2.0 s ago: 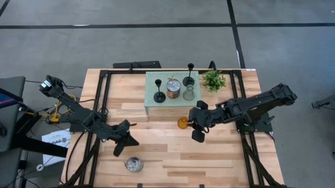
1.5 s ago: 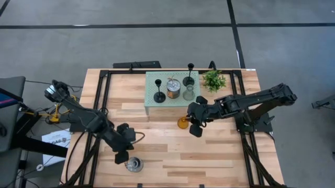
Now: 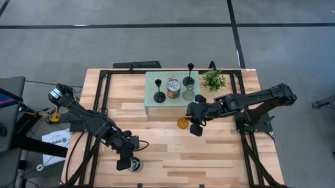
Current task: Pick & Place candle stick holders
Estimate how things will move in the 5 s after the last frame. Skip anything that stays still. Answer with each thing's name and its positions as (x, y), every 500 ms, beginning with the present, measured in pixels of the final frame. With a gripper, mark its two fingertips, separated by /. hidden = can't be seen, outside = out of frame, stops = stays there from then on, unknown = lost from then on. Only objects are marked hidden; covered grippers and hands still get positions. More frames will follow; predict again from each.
gray candle jar with silver lid: (135, 164) (135, 164) (135, 164) (135, 164) (135, 164) (135, 164) (135, 164) (137, 161) (139, 159) (142, 146) (142, 119)
left gripper: (138, 158)/(131, 167) (138, 158)/(131, 167) (138, 157)/(131, 167) (139, 159)/(130, 168) (139, 159)/(130, 168) (139, 159)/(130, 168) (139, 158)/(131, 168) (140, 155)/(132, 165) (142, 153)/(133, 162) (144, 139)/(136, 150) (143, 112)/(137, 124)

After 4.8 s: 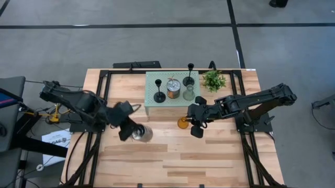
gray candle jar with silver lid: (142, 133) (142, 97) (147, 83) (147, 70) (152, 76) stops
left gripper: (144, 127)/(137, 137) (141, 91)/(138, 103) (148, 77)/(142, 87) (149, 64)/(140, 75) (155, 69)/(147, 79) (156, 70)/(146, 79) (156, 70)/(146, 80) (157, 70)/(146, 80) (156, 68)/(143, 79) (148, 66)/(142, 72) (146, 83)/(145, 85)

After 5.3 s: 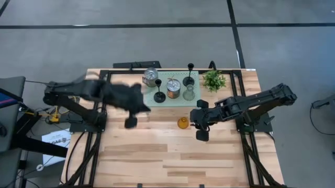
amber glass candlestick holder: (183, 123) (183, 123) (183, 123) (183, 123) (183, 123) (183, 123) (183, 123) (184, 123) (184, 123) (185, 128) (188, 130)
left gripper: (151, 110)/(150, 111) (143, 125)/(143, 126) (137, 121)/(137, 123) (130, 118)/(130, 119) stops
right gripper: (190, 120)/(190, 125) (192, 122)/(192, 128) (189, 121)/(188, 128) (185, 120)/(185, 128) (183, 119)/(183, 127) (181, 118)/(181, 126) (182, 119)/(182, 125) (182, 119)/(182, 125) (183, 120)/(183, 124) (185, 124)/(185, 128) (187, 126)/(187, 130)

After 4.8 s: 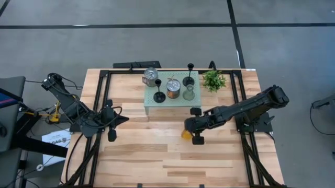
amber glass candlestick holder: (187, 133) (189, 126) (188, 116) (185, 112) (182, 108) (179, 105) (178, 103) (178, 101) (177, 98) (177, 96) (177, 96)
right gripper: (186, 128)/(186, 133) (189, 121)/(189, 125) (189, 110)/(189, 114) (186, 106)/(186, 110) (183, 102)/(183, 107) (180, 99)/(180, 103) (178, 96)/(178, 101) (178, 94)/(178, 98) (177, 92)/(177, 96) (176, 90)/(176, 94) (176, 89)/(176, 94)

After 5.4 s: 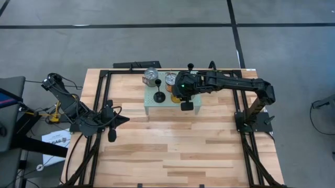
left gripper: (130, 119)/(130, 120) (130, 119)/(130, 120) (130, 119)/(130, 120) (130, 120)/(130, 121) (130, 120)/(130, 121) (130, 114)/(130, 115) (135, 104)/(135, 105) (139, 95)/(139, 96) (136, 91)/(136, 93) (128, 93)/(128, 94) (126, 95)/(126, 96)
right gripper: (176, 89)/(176, 95) (179, 89)/(179, 95) (182, 89)/(182, 96) (189, 93)/(189, 98) (198, 100)/(198, 102) (196, 98)/(196, 99) (193, 91)/(193, 92) (196, 85)/(196, 86) (198, 86)/(198, 88) (207, 88)/(207, 89) (217, 90)/(217, 91)

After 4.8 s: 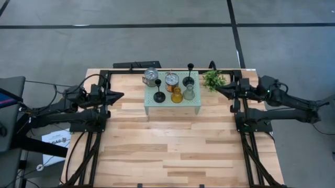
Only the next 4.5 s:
left gripper: (124, 93)/(124, 95) (129, 97)/(129, 98) (130, 99)/(130, 100) (129, 101)/(129, 102) (133, 104)/(133, 105) stops
right gripper: (215, 88)/(215, 89) (219, 92)/(219, 93) (219, 96)/(219, 97) (216, 99)/(216, 100) (215, 100)/(215, 102) (215, 100)/(215, 101) (215, 98)/(215, 99) (214, 102)/(214, 103) (211, 105)/(211, 106) (209, 107)/(209, 108)

